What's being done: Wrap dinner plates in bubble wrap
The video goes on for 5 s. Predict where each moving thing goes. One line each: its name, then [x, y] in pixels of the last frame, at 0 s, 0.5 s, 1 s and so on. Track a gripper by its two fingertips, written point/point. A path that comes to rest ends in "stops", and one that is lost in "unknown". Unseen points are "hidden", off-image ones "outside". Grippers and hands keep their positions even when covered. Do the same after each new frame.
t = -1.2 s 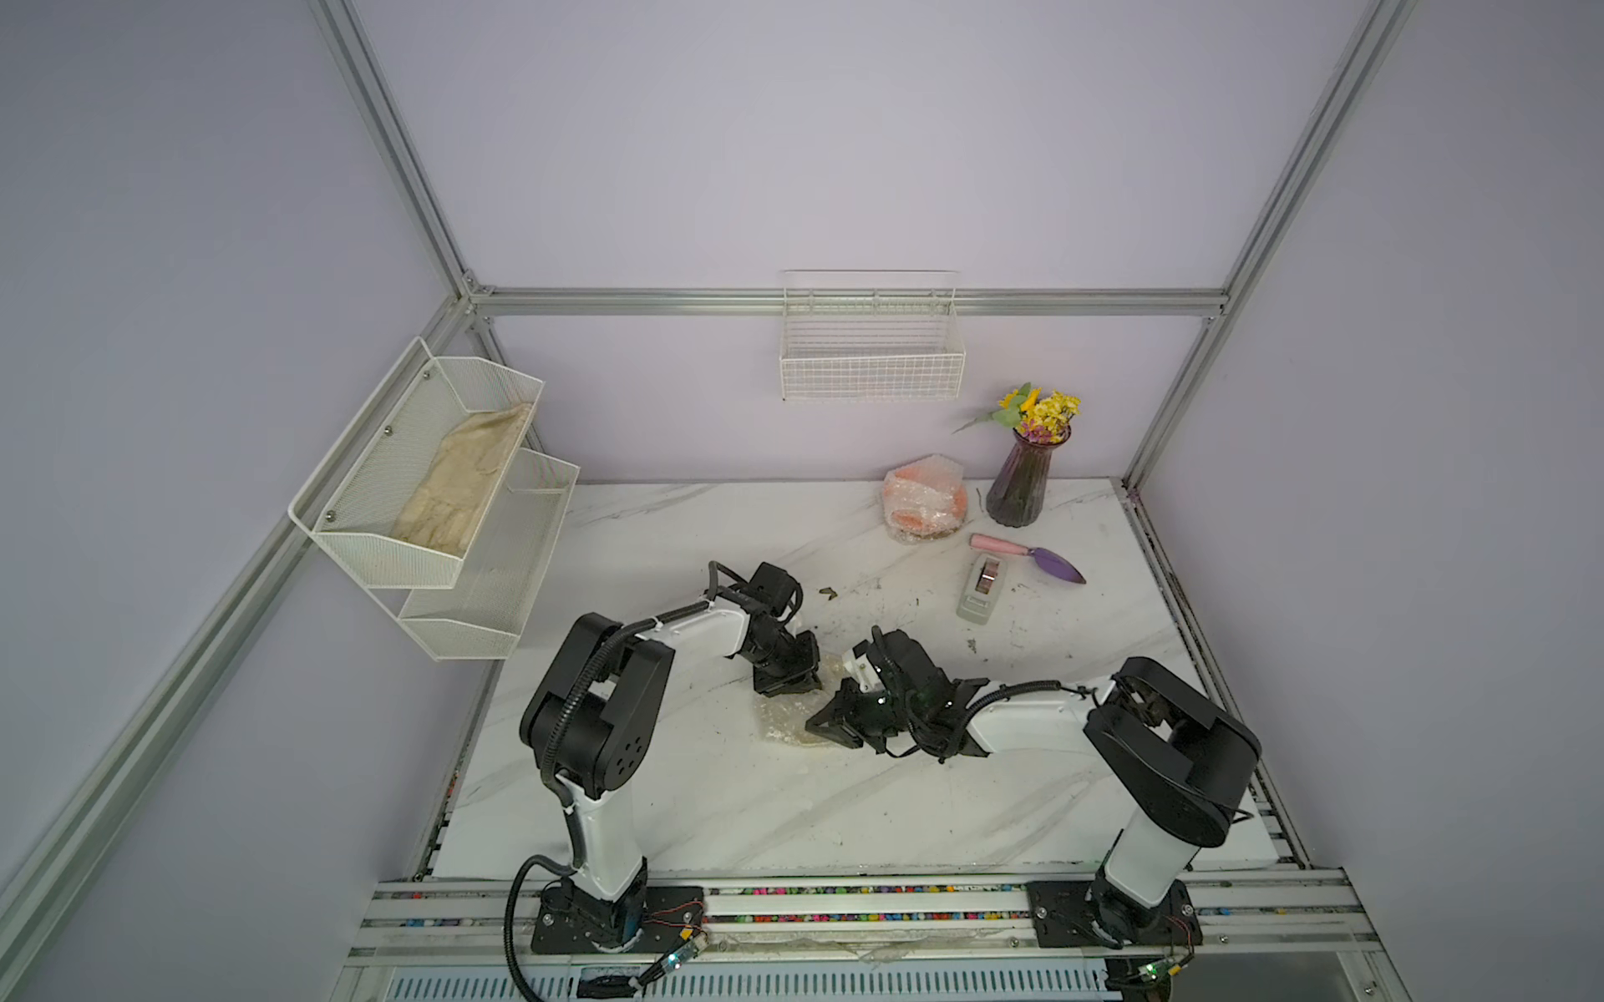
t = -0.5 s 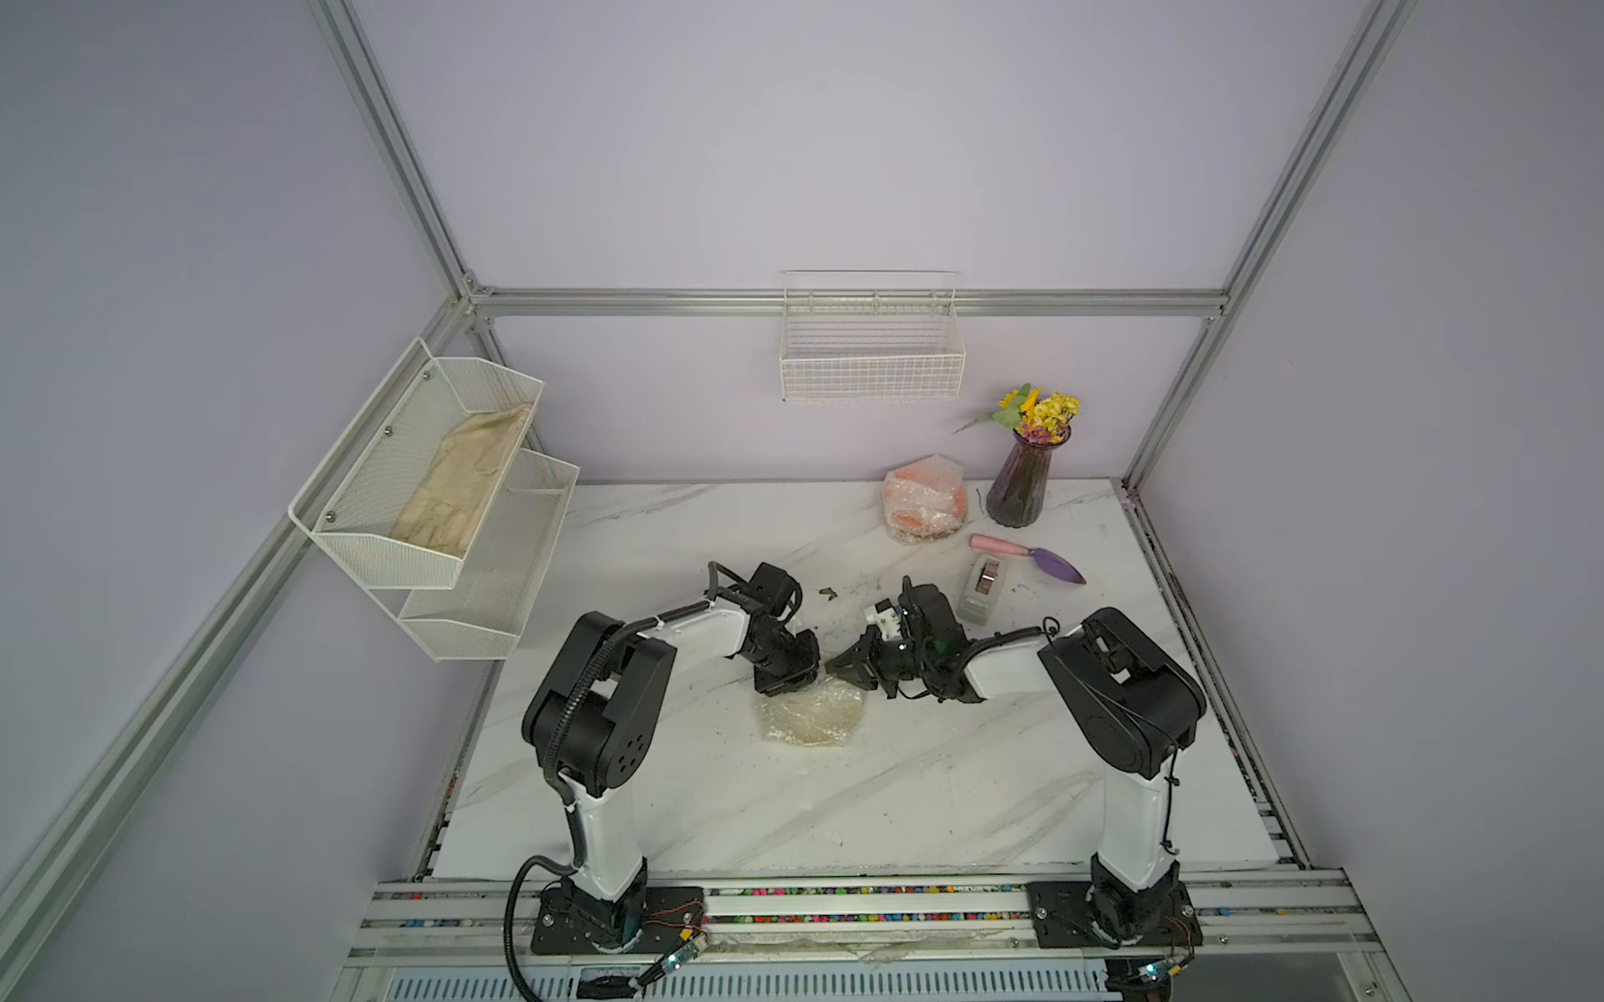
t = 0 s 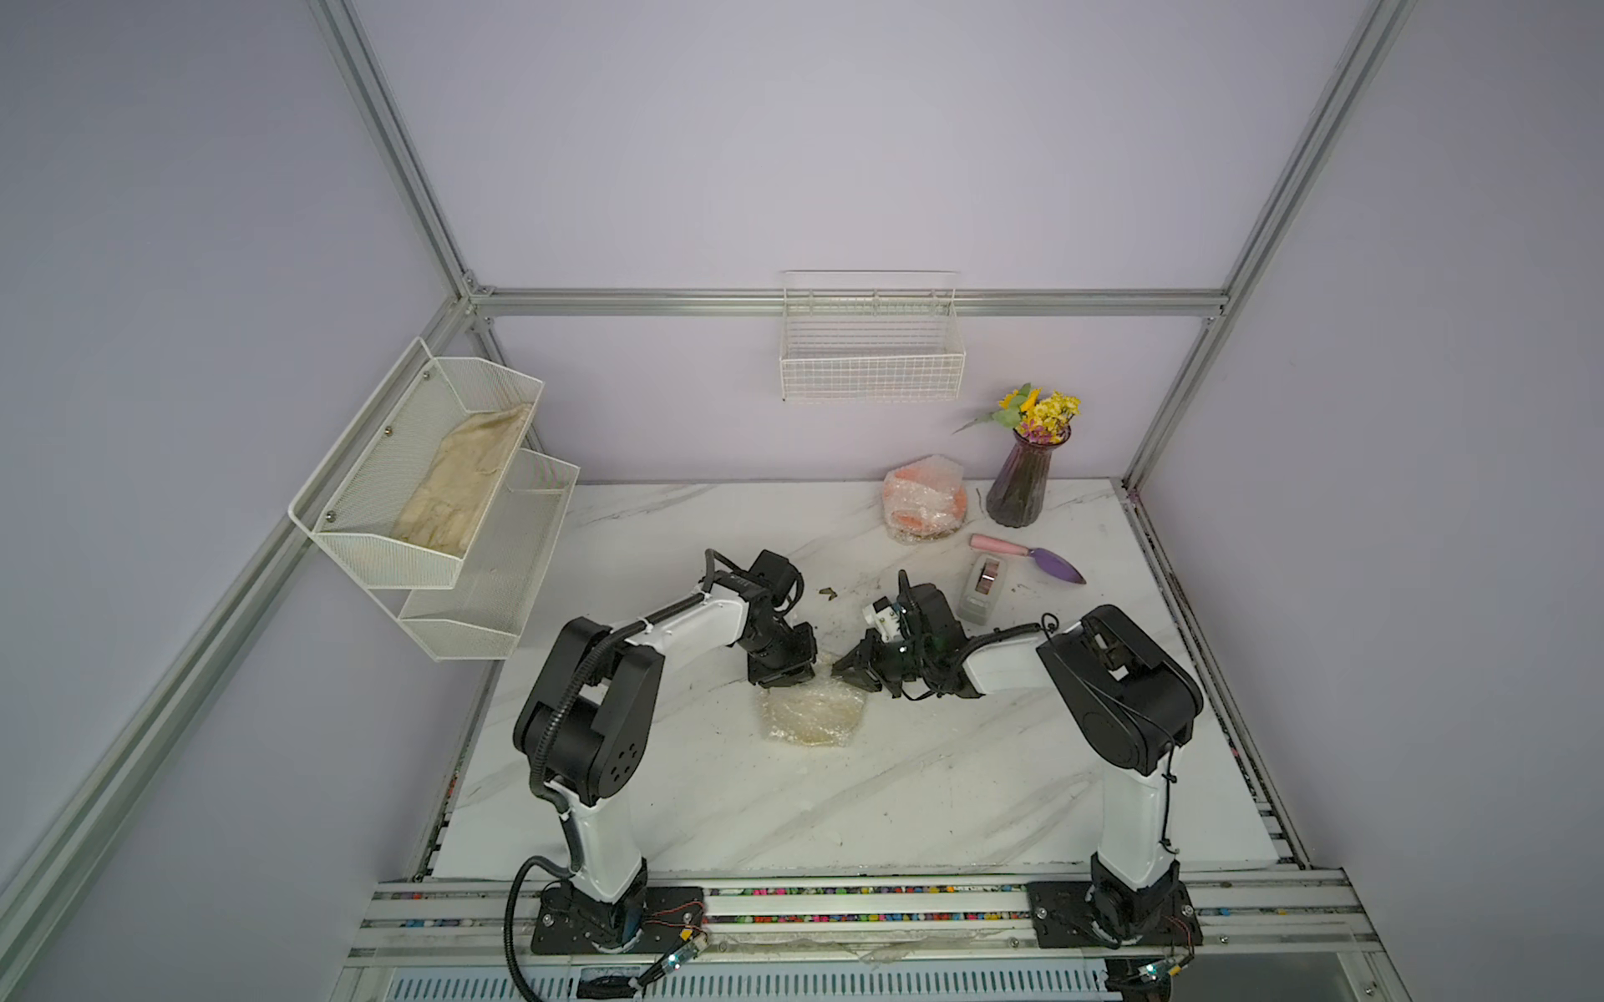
robot's left gripper: [810, 681]/[816, 679] [843, 675]/[847, 674] [833, 677]/[836, 676] [829, 695]/[829, 695] [830, 695]/[830, 695] [830, 692]/[830, 692] [820, 693]/[820, 693] [836, 696]/[836, 696] [842, 683]/[842, 683] stops

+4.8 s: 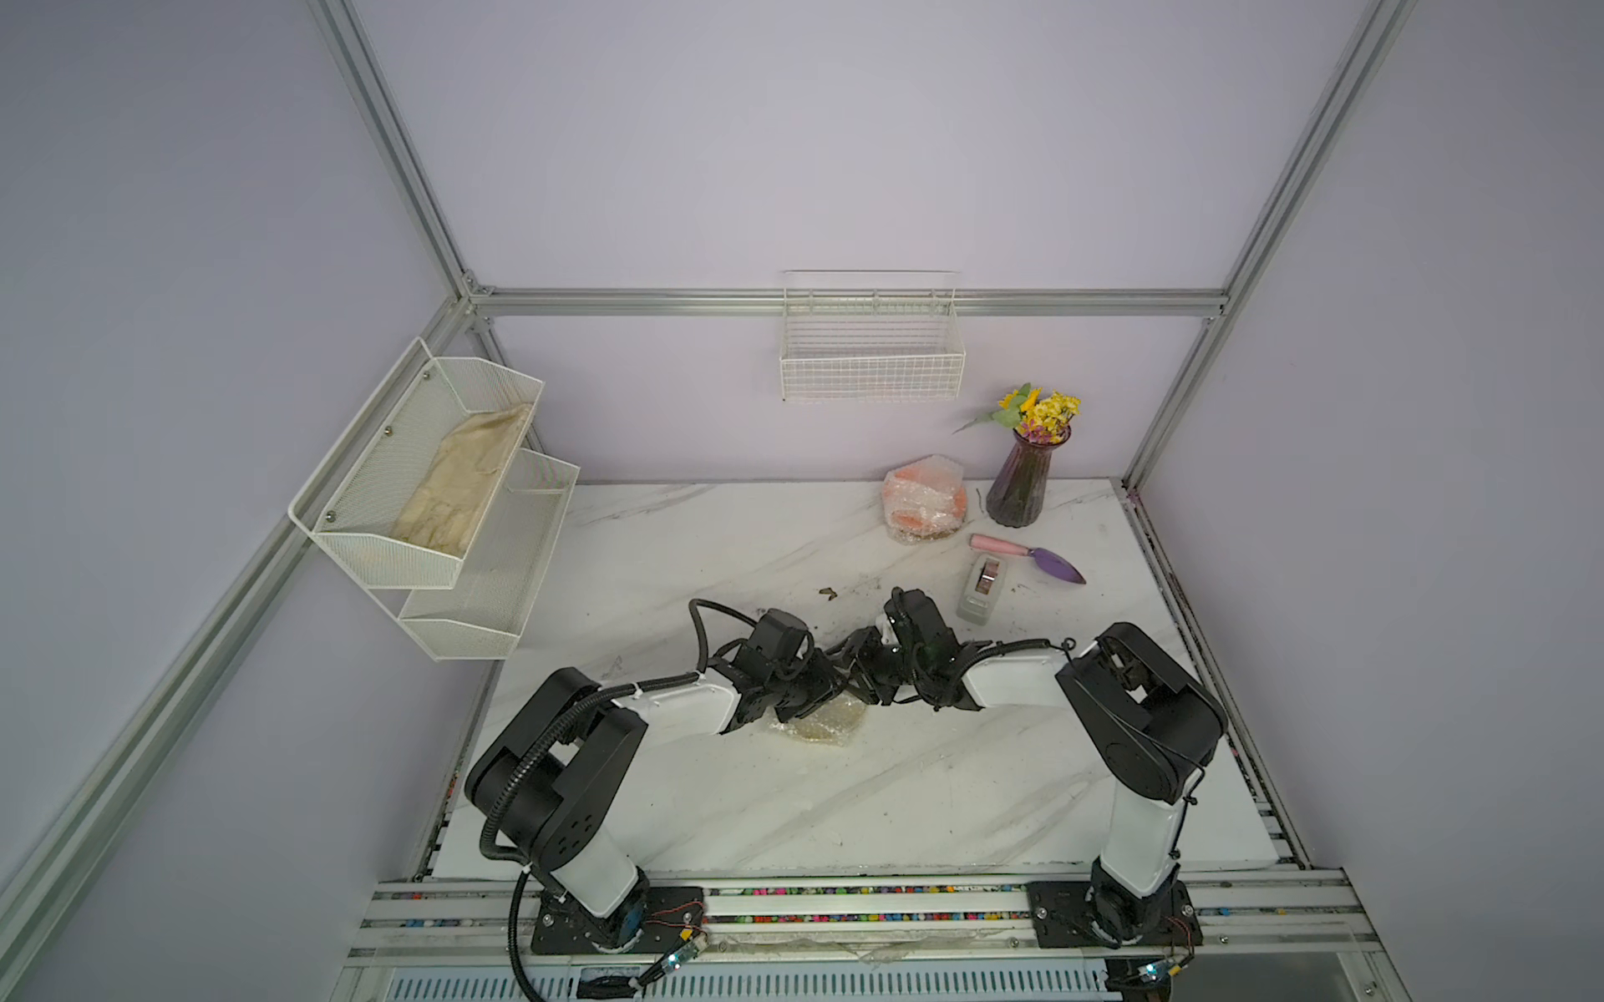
robot's left gripper: [833, 689]/[847, 679] [838, 682]/[840, 680] [838, 689]/[838, 689] [827, 689]/[827, 689] [824, 690]/[824, 690] [795, 672]/[800, 669] [830, 691]/[830, 691] [828, 699]/[828, 699] [827, 700]/[827, 700] [816, 697]/[816, 697] [806, 639]/[814, 637]
robot's right gripper: [821, 662]/[835, 683] [820, 663]/[834, 683] [824, 660]/[843, 684] [869, 670]/[890, 692] [833, 689]/[833, 689] [844, 705]/[844, 705] [855, 701]/[855, 701] [834, 691]/[834, 691] [838, 703]/[838, 703] [842, 706]/[852, 711] [864, 656]/[877, 667]

